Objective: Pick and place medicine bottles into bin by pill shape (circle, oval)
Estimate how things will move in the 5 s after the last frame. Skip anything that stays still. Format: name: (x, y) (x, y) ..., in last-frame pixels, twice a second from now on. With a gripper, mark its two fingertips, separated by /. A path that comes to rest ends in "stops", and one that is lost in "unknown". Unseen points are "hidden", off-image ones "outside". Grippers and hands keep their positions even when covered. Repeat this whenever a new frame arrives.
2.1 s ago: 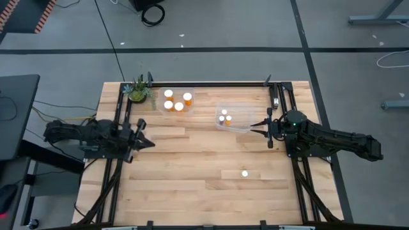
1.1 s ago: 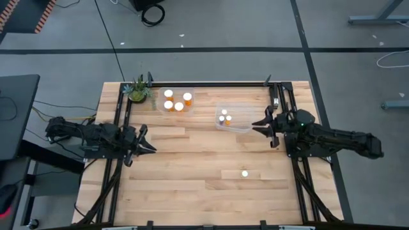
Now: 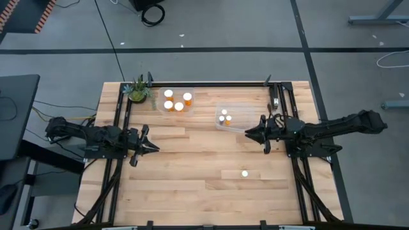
robot's right gripper: (245, 134)/(245, 131) (237, 145)/(237, 141) (231, 158)/(230, 153) (228, 170)/(227, 161) (231, 171)/(231, 162) (229, 172)/(230, 163) (228, 177)/(228, 168) (232, 176)/(232, 167) (238, 177)/(238, 168) (240, 177)/(241, 168) (243, 177)/(244, 168)

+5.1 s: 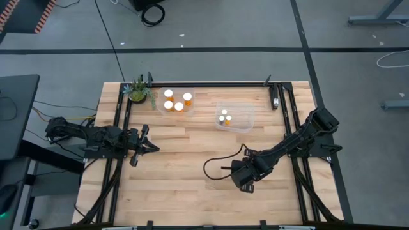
robot's right gripper: (243, 177)/(244, 168) (244, 177)/(245, 171) (244, 177)/(245, 171) (241, 166)/(241, 161) (237, 142)/(238, 137) (237, 123)/(239, 119) (239, 118)/(242, 115) (238, 121)/(240, 117) stops

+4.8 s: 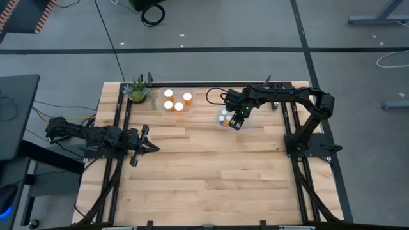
robot's right gripper: (237, 122)/(239, 118) (236, 123)/(239, 118) (236, 119)/(238, 114) (234, 115)/(236, 109) (235, 122)/(236, 115) (244, 129)/(244, 122) (248, 136)/(247, 130) stops

